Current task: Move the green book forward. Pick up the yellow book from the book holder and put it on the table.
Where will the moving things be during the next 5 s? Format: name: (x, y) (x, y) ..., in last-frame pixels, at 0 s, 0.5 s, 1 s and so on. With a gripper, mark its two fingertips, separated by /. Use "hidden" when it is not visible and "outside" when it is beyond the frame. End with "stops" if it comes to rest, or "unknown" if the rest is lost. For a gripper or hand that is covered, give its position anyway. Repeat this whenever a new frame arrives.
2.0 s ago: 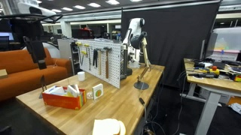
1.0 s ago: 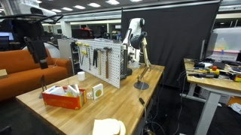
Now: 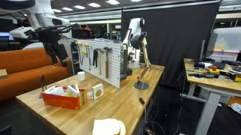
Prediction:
white book with green circle: (98, 92) (98, 92) (98, 92) (98, 92) (98, 92) (98, 92) (98, 92) (98, 92) (100, 93) (103, 94) (96, 96)
gripper: (66, 66)/(56, 63) (73, 67)/(63, 65) (84, 72)/(74, 71) (84, 71)/(74, 70) (92, 73)/(83, 72) (97, 81)/(89, 79) (98, 86)/(92, 84) (99, 91)/(95, 89) (102, 91)/(101, 90) (104, 92)/(103, 91) (100, 94)/(99, 93)

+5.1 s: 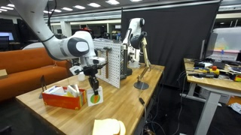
white book with green circle: (95, 96) (78, 103) (78, 106) (80, 109) stops
gripper: (97, 94)/(96, 94) (79, 102)/(78, 101) (77, 108)/(76, 106) (81, 109)/(80, 107) (83, 109)/(81, 105) (85, 104)/(80, 98) (86, 78)/(79, 74) (82, 74)/(73, 71) (82, 74)/(73, 71) (79, 74)/(71, 72) (77, 76)/(68, 75)

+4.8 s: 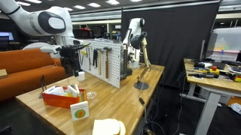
gripper: (77, 76)/(68, 74) (76, 79)/(65, 78) (75, 82)/(60, 81) (74, 83)/(60, 83) (73, 86)/(57, 86) (72, 87)/(57, 88) (73, 87)/(58, 87) (72, 87)/(57, 88) (72, 87)/(56, 88) (69, 84)/(54, 84) (69, 83)/(53, 84)

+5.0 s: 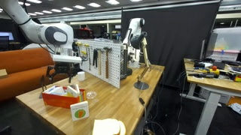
white and yellow book: (72, 93) (72, 93) (72, 93) (71, 95) (69, 95) (70, 94) (76, 87) (81, 85) (87, 84) (92, 84) (92, 91)
gripper: (69, 83)/(53, 84) (73, 84)/(58, 85) (73, 87)/(59, 88) (71, 92)/(63, 93) (69, 92)/(66, 92) (70, 92)/(68, 92) (76, 82)/(74, 82) (82, 72)/(80, 72) (92, 69)/(89, 69) (93, 79)/(91, 79) (93, 90)/(91, 90)

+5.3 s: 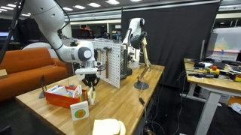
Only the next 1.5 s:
gripper: (94, 91)/(92, 91) (94, 91)/(91, 91) (96, 90)/(88, 91) (98, 90)/(86, 90)

